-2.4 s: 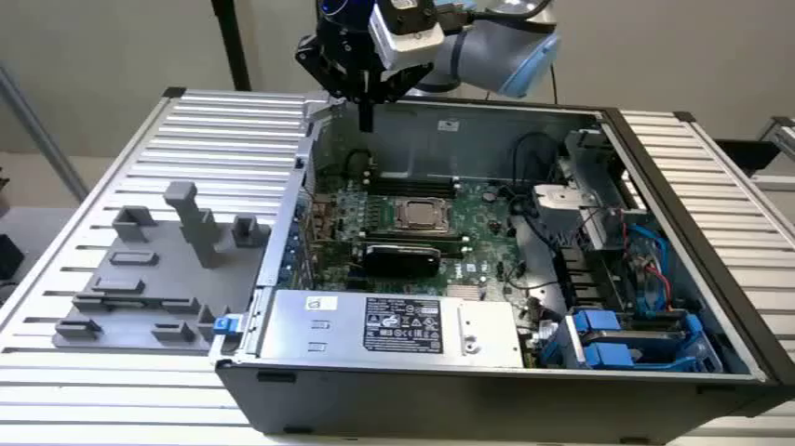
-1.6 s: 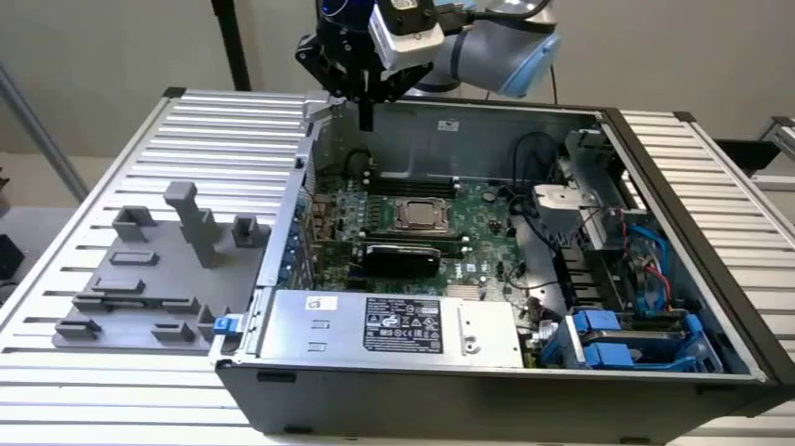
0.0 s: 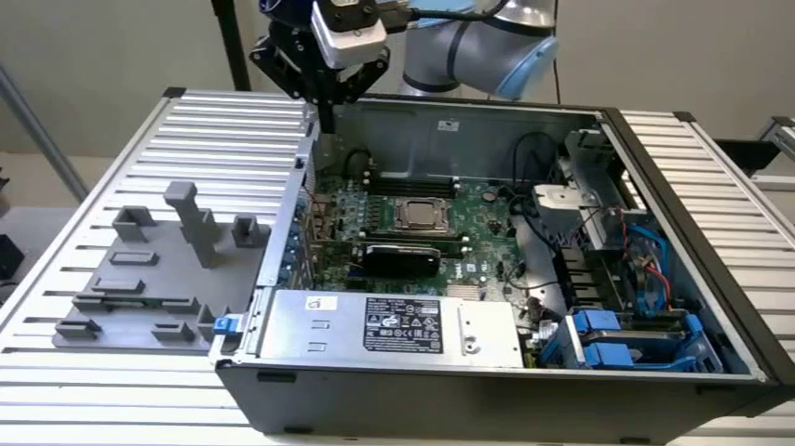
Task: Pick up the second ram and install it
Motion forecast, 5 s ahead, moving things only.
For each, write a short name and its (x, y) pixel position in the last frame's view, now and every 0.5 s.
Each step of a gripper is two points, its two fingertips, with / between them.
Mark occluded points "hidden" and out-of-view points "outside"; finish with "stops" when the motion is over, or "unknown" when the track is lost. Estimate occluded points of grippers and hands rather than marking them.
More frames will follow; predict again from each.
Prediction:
black robot gripper: (325, 133)/(330, 133) (304, 135)/(309, 135) (282, 137)/(287, 137) (260, 139)/(266, 139) (238, 143)/(244, 143) (217, 147)/(223, 147) (195, 152)/(202, 152) (174, 156)/(180, 156) (161, 166)/(167, 166) (147, 176)/(153, 176) (134, 186)/(140, 186)

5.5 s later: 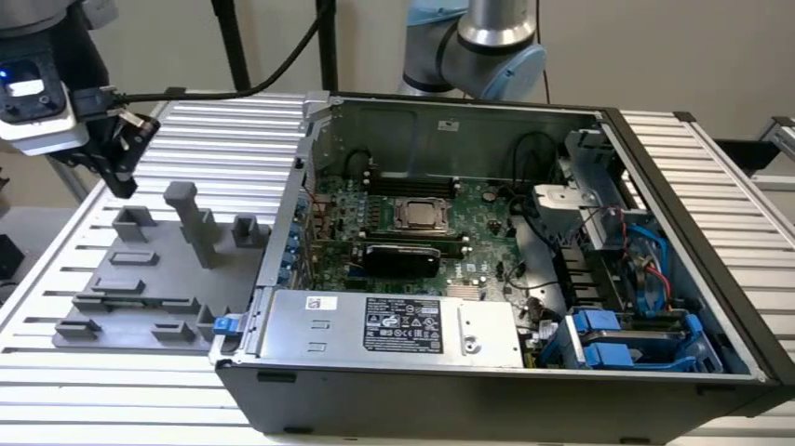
black robot gripper: (121, 196)/(127, 196) (112, 209)/(118, 209) (103, 222)/(109, 222) (96, 232)/(102, 232) (94, 235)/(100, 235) (93, 237)/(99, 237) stops

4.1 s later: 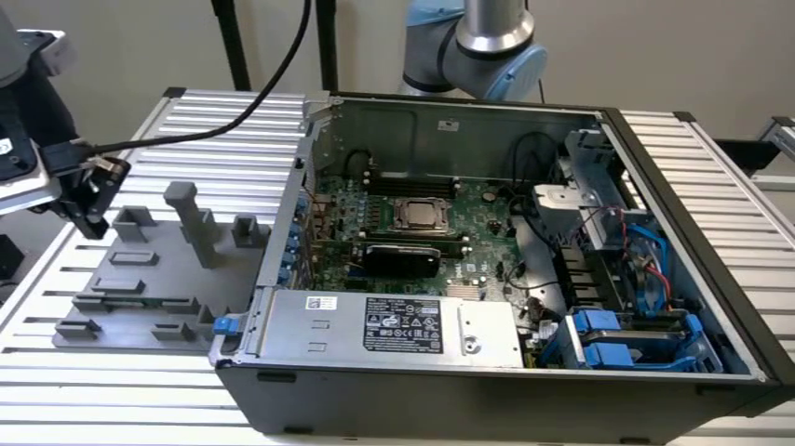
black robot gripper: (93, 238)/(99, 238) (94, 241)/(100, 240) (95, 243)/(101, 243) (97, 245)/(103, 245) (98, 248)/(105, 248) (100, 251)/(106, 250) (102, 254)/(108, 252) (104, 256)/(110, 254) (106, 259)/(112, 256) stops

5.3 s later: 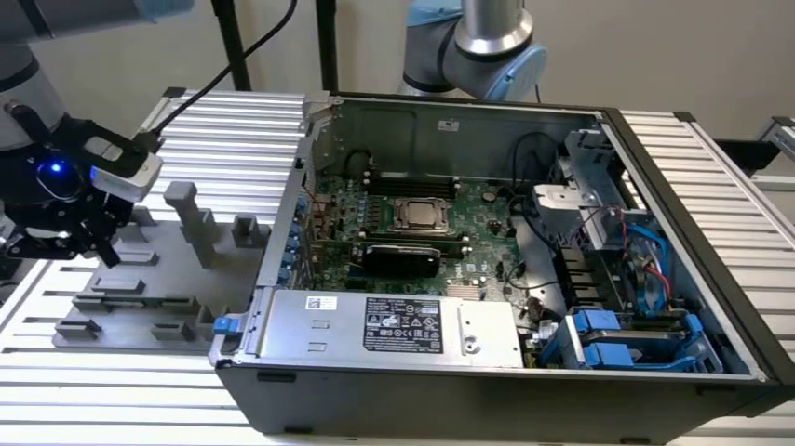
black robot gripper: (111, 265)/(116, 263) (112, 268)/(117, 264) (114, 270)/(119, 266) (116, 272)/(121, 268) (117, 274)/(122, 269) (119, 275)/(124, 270) (122, 276)/(127, 269) (124, 278)/(129, 269) (126, 281)/(132, 270) (129, 284)/(135, 271) (131, 289)/(137, 274)

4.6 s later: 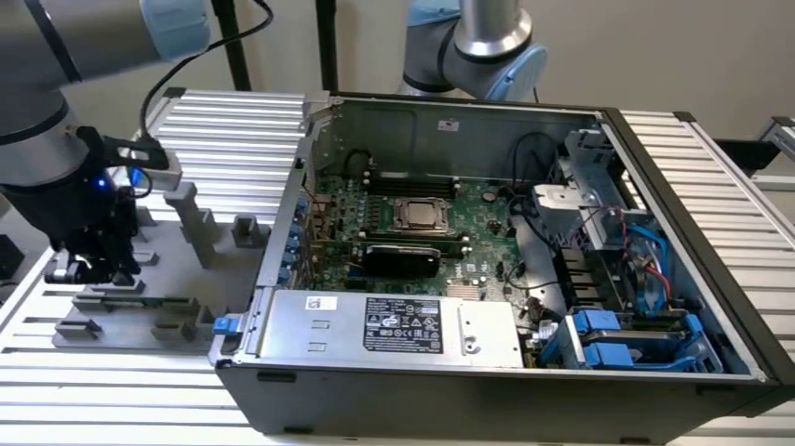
black robot gripper: (129, 285)/(135, 271) (131, 291)/(138, 275) (133, 296)/(140, 279) (135, 299)/(143, 283) (137, 303)/(145, 287) (140, 306)/(147, 291) (141, 308)/(148, 294) stops

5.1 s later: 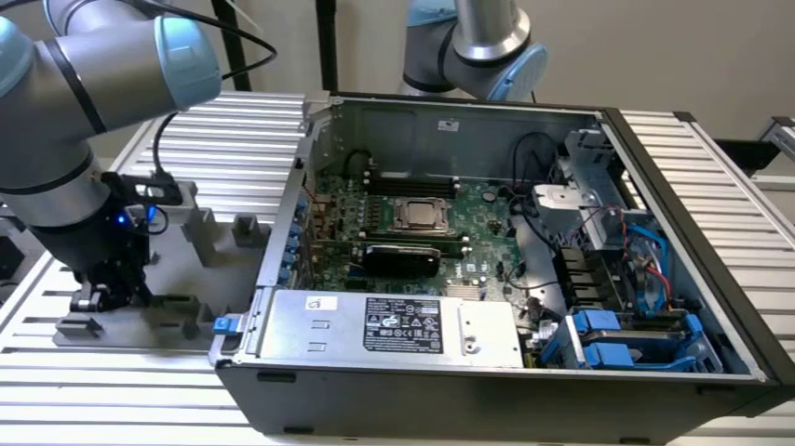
green RAM stick: (135, 301) (135, 300) (134, 299) (133, 298) (130, 293) (126, 286) (121, 276) (113, 265) (104, 252) (95, 238) (89, 229)
black robot gripper: (145, 304)/(148, 300) (145, 302)/(147, 299) (145, 301)/(147, 298) (144, 300)/(147, 297) (141, 296)/(144, 292) (136, 289)/(139, 285) (129, 279)/(132, 275) (121, 268)/(123, 264) (113, 256)/(115, 252) (105, 241)/(108, 238) (101, 233)/(103, 229)

